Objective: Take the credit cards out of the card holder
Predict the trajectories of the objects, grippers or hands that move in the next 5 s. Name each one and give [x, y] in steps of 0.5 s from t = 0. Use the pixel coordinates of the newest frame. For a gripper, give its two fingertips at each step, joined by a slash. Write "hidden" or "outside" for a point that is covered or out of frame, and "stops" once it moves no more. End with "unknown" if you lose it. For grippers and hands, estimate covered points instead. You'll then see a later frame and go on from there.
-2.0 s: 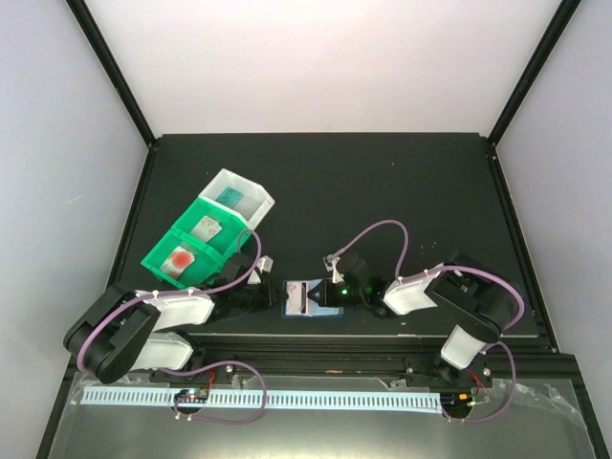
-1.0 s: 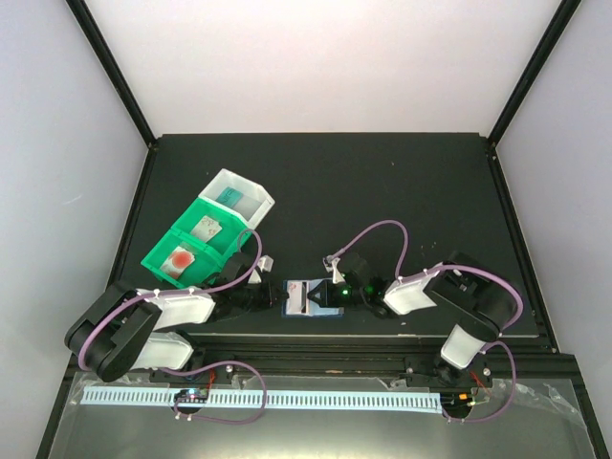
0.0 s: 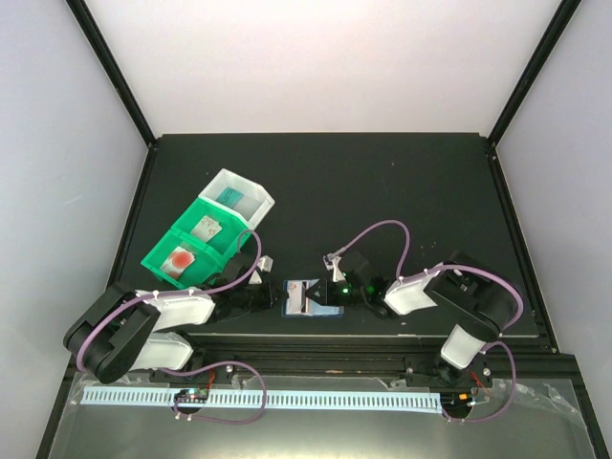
white card with black stripe: [297, 297] [298, 297] [299, 296] [299, 296] [300, 296] [301, 296] [301, 296] [301, 296] [307, 297] [313, 292] [320, 289]
robot's left gripper: [286, 296]/[287, 296] [286, 296]/[287, 295] [286, 295]/[287, 295] [287, 296]/[287, 296] [286, 295]/[289, 295] [287, 295]/[287, 295] [288, 295]/[288, 295] [288, 294]/[288, 294] [286, 294]/[287, 294] [275, 295]/[280, 293] [276, 266]/[287, 266]
robot's right gripper: [306, 293]/[309, 293] [308, 292]/[308, 292] [308, 290]/[310, 290] [308, 291]/[309, 291] [310, 290]/[310, 290] [309, 292]/[311, 292] [305, 293]/[310, 294] [309, 293]/[309, 293] [316, 294]/[316, 294] [322, 288]/[322, 288] [329, 285]/[329, 285]

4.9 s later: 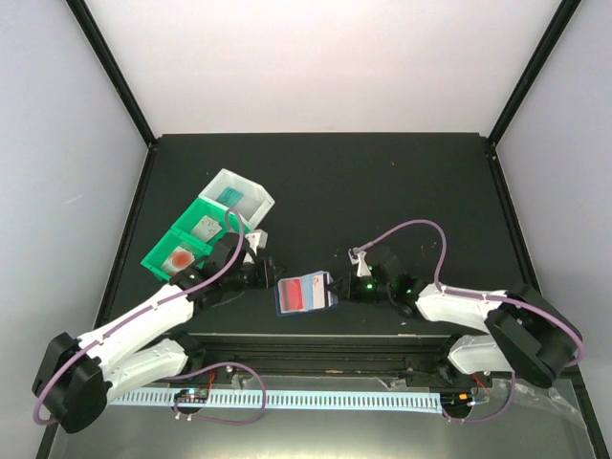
white card with black stripe: [320, 291] [322, 283] [327, 277] [323, 270] [322, 270] [321, 269] [295, 246] [265, 236] [237, 232] [212, 228] [209, 227]
robot's left gripper: [275, 270]/[286, 269] [283, 258]/[291, 263] [303, 275]/[312, 291] [312, 279]/[319, 296] [308, 275]/[314, 287] [309, 279]/[309, 280] [285, 262]/[286, 263] [240, 233]/[241, 234] [216, 236]/[217, 235] [206, 240]/[207, 239] [201, 236]/[202, 235]
robot's right gripper: [329, 287]/[329, 287] [329, 282]/[329, 282] [336, 271]/[336, 271] [333, 269]/[333, 269] [333, 268]/[333, 268] [333, 268]/[334, 271] [337, 255]/[350, 274] [338, 259]/[353, 275] [335, 263]/[351, 278] [334, 266]/[351, 281] [331, 269]/[351, 284]

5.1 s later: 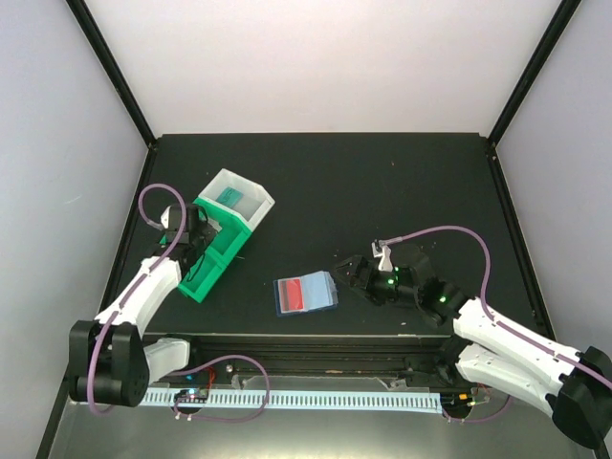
robot's left gripper: [201, 233]/[202, 232] [202, 226]/[203, 225] [201, 227]/[203, 225] [191, 225]/[199, 218] [173, 231]/[200, 211] [202, 235]/[232, 227] [236, 263]/[253, 260] [247, 274]/[261, 272] [262, 293]/[277, 288] [271, 291]/[285, 283] [273, 292]/[286, 283]
robot's right gripper: [331, 269]/[350, 284] [328, 268]/[348, 283] [327, 267]/[348, 282] [328, 269]/[349, 283] [327, 274]/[349, 282] [325, 278]/[350, 279] [330, 281]/[349, 278] [321, 284]/[331, 283] [314, 285]/[321, 285] [318, 293]/[325, 292] [318, 297]/[325, 296]

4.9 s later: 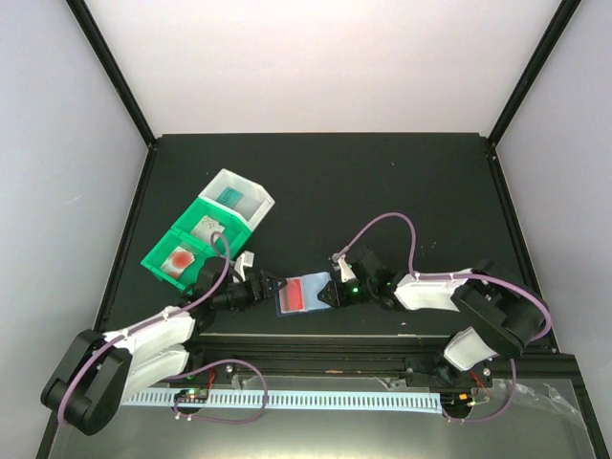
red and white card: [292, 295] [293, 295] [295, 294] [294, 294] [294, 293] [296, 293] [298, 292] [303, 290] [308, 289] [310, 290] [312, 292]
robot's left gripper: [273, 291]/[286, 282] [279, 292]/[293, 283] [282, 289]/[297, 282] [281, 292]/[296, 286] [278, 296]/[296, 289] [281, 292]/[295, 287] [291, 294]/[302, 290] [298, 294]/[307, 291] [301, 295]/[306, 293] [285, 294]/[291, 292] [290, 288]/[300, 285]
robot's right gripper: [318, 297]/[325, 296] [318, 297]/[324, 296] [318, 297]/[324, 297] [317, 298]/[324, 297] [317, 298]/[324, 297] [317, 298]/[324, 297] [317, 298]/[324, 297] [318, 297]/[326, 296] [315, 294]/[322, 294] [320, 295]/[326, 295] [328, 287]/[334, 287]

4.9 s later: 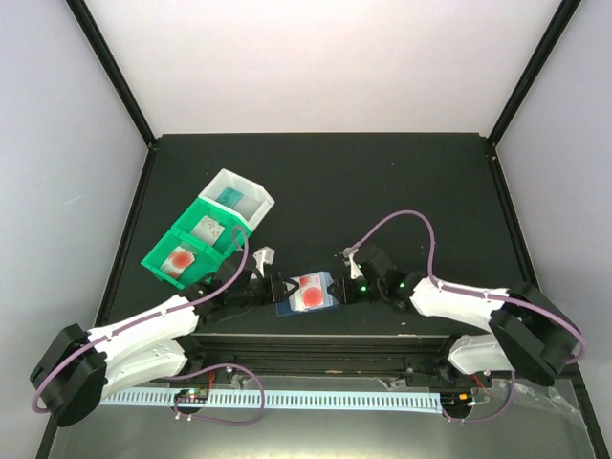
red and white card: [312, 292] [312, 292] [312, 292] [311, 292] [310, 292] [309, 292] [298, 291] [276, 274] [276, 270] [283, 266] [285, 264]
robot's left gripper: [286, 289]/[298, 285] [298, 288]/[305, 286] [295, 296]/[302, 294] [298, 293]/[306, 290] [304, 291]/[305, 291] [304, 291]/[304, 291] [293, 289]/[293, 289] [271, 276]/[271, 275] [270, 271]/[270, 271] [278, 269]/[278, 269] [278, 264]/[279, 264]
robot's right gripper: [328, 290]/[334, 290] [322, 287]/[326, 287] [322, 292]/[325, 292] [321, 293]/[324, 293] [321, 294]/[323, 294] [321, 293]/[324, 293] [321, 294]/[324, 293] [321, 295]/[326, 295] [305, 275]/[314, 274] [295, 274]/[301, 274] [294, 274]/[295, 274]

